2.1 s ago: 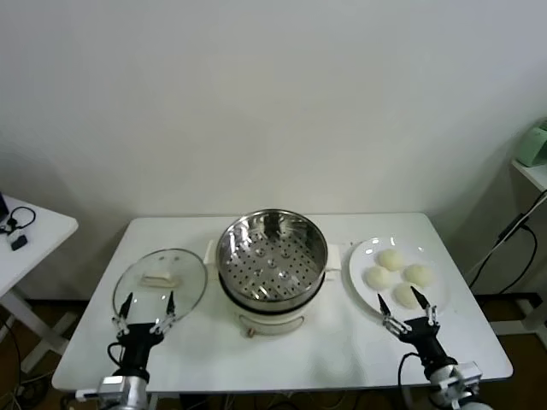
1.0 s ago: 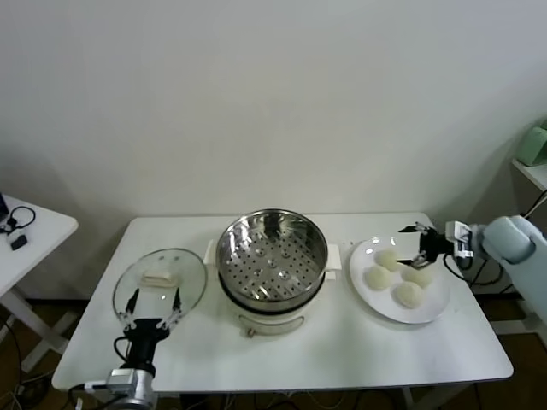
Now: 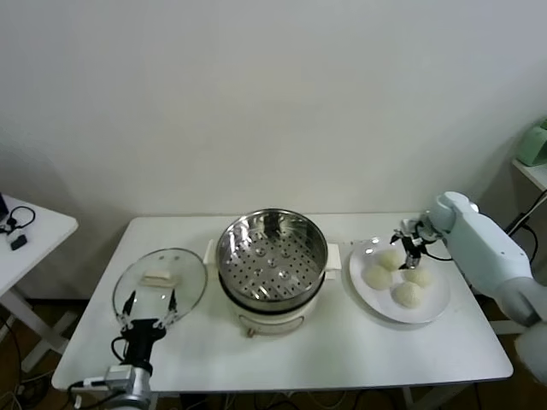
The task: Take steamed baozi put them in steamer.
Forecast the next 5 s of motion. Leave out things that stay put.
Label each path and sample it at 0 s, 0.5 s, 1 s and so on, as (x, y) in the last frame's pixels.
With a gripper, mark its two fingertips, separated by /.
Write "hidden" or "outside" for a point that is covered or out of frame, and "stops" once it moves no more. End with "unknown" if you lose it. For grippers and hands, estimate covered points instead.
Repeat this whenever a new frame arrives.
white baozi: (390, 260) (390, 260) (389, 258) (382, 231) (334, 196) (285, 220) (277, 237) stops
robot's left gripper: (132, 298)/(170, 296) (134, 299)/(171, 297) (132, 300)/(170, 297) (131, 299)/(168, 296) (131, 301)/(169, 298) (135, 303)/(173, 302) (134, 307)/(172, 306) (133, 309)/(171, 306) (135, 306)/(173, 304) (135, 301)/(173, 299) (132, 301)/(171, 299)
robot's right gripper: (390, 247)/(398, 273) (388, 250)/(395, 275) (388, 250)/(394, 270) (372, 217)/(382, 237) (314, 194)/(334, 209) (269, 221)/(293, 228) (265, 239)/(288, 243) (260, 240)/(290, 245) (280, 222)/(311, 232) (344, 211)/(363, 239) (374, 245)/(385, 273)

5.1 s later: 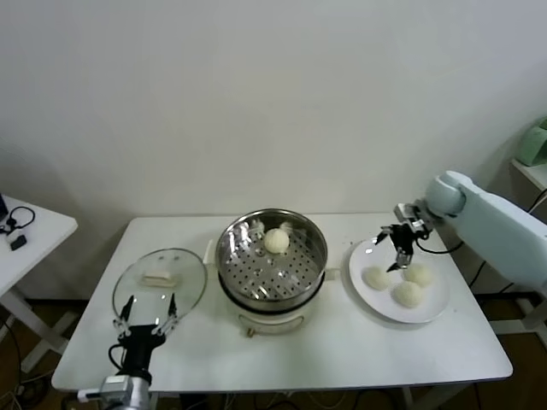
white baozi: (377, 278) (377, 278) (377, 278) (377, 277) (368, 257) (340, 223) (298, 212) (259, 237) (250, 255) (248, 263) (249, 264)
robot's right gripper: (378, 249)/(388, 277) (383, 262)/(391, 289) (377, 269)/(384, 295) (376, 271)/(382, 292) (369, 254)/(372, 275) (339, 206)/(343, 227) (289, 202)/(293, 223) (253, 238)/(257, 260) (247, 254)/(252, 276) (246, 251)/(252, 278) (281, 227)/(293, 253)

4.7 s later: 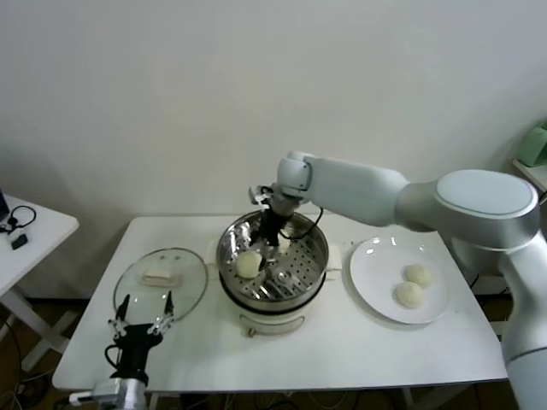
white baozi: (409, 295) (409, 295) (409, 295) (409, 295) (409, 295) (409, 295) (409, 294) (404, 284) (371, 226) (317, 220) (277, 266)
robot's left gripper: (127, 301)/(166, 297) (127, 300)/(166, 296) (124, 303)/(163, 298) (122, 306)/(162, 301) (123, 307)/(162, 302) (122, 308)/(162, 303) (123, 306)/(162, 301) (124, 306)/(163, 301) (127, 307)/(166, 303) (127, 310)/(166, 307) (122, 312)/(162, 309)
robot's right gripper: (253, 245)/(260, 272) (311, 223)/(325, 250) (372, 248)/(389, 276) (401, 273)/(419, 301) (405, 282)/(423, 310) (398, 284)/(416, 311) (399, 287)/(414, 310) (394, 278)/(410, 300) (356, 224)/(379, 241) (302, 222)/(331, 229) (262, 268)/(292, 267)

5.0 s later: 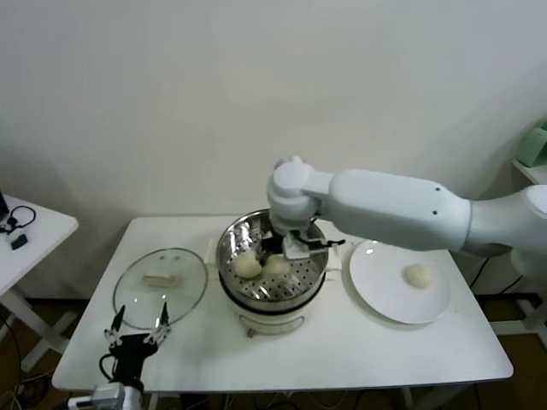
white baozi: (277, 266) (277, 281) stops
robot's left gripper: (122, 312)/(162, 309) (126, 312)/(165, 309) (129, 311)/(168, 308) (129, 311)/(168, 308) (130, 310)/(169, 306) (130, 304)/(170, 301) (131, 301)/(170, 298) (129, 300)/(169, 297) (130, 303)/(169, 300) stops
robot's right gripper: (262, 268)/(292, 267) (260, 287)/(289, 283) (264, 293)/(292, 287) (265, 294)/(295, 288) (264, 282)/(298, 277) (291, 238)/(324, 253) (356, 219)/(372, 247) (408, 246)/(420, 273) (423, 261)/(435, 288) (419, 265)/(429, 292) (416, 267)/(426, 293)

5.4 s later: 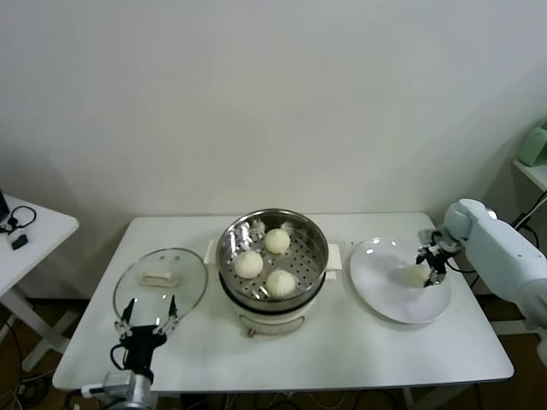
white baozi: (418, 275) (401, 248) (358, 218) (314, 223) (300, 245) (301, 256) (302, 259) stops
robot's left gripper: (131, 305)/(170, 302) (130, 303)/(168, 299) (136, 301)/(175, 297) (136, 294)/(175, 291) (135, 291)/(174, 288) (137, 292)/(176, 288) (138, 291)/(177, 288) (138, 290)/(177, 287) (137, 286)/(176, 282) (138, 275)/(178, 275) (136, 276)/(176, 276)
robot's right gripper: (417, 269)/(425, 291) (409, 250)/(415, 271) (359, 208)/(363, 229) (312, 214)/(315, 234) (297, 241)/(301, 261) (303, 250)/(307, 270) (302, 249)/(308, 274) (292, 241)/(298, 268) (287, 212)/(289, 240) (300, 190)/(294, 220) (332, 182)/(312, 209)

